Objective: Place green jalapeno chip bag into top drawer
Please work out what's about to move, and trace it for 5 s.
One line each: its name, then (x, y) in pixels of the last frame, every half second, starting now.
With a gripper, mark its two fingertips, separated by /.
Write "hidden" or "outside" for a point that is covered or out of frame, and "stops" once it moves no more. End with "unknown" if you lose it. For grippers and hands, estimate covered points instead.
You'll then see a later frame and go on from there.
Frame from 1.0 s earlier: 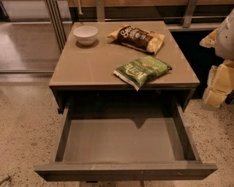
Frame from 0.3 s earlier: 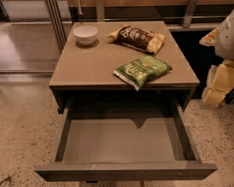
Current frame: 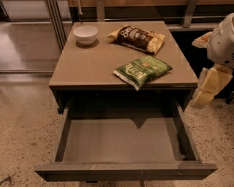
green jalapeno chip bag: (143, 71) (143, 71) (143, 71) (143, 71) (143, 71) (143, 71) (143, 69) (148, 70) (153, 72) (154, 87) (155, 101)
robot gripper: (193, 43)/(196, 107) (170, 42)/(169, 98) (151, 47)/(148, 90) (143, 60)/(142, 81) (140, 64)/(139, 83) (139, 63)/(138, 91) (137, 65)/(136, 86) (144, 68)/(142, 75) (147, 64)/(147, 68) (148, 76)/(148, 82) (149, 88)/(150, 95)

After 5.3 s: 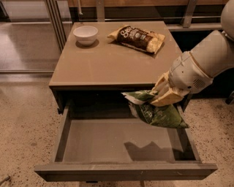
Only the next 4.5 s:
green jalapeno chip bag: (155, 111) (152, 121) (148, 125) (143, 124) (134, 121) (129, 123) (128, 124) (128, 124) (124, 129) (121, 133)
robot gripper: (150, 96)/(151, 104) (147, 107)/(148, 114) (144, 113)/(145, 120) (139, 115)/(140, 122) (132, 114)/(133, 121) (128, 117)/(130, 124) (127, 118)/(129, 126) (127, 118)/(129, 126) (127, 110)/(132, 134) (127, 103)/(134, 143)

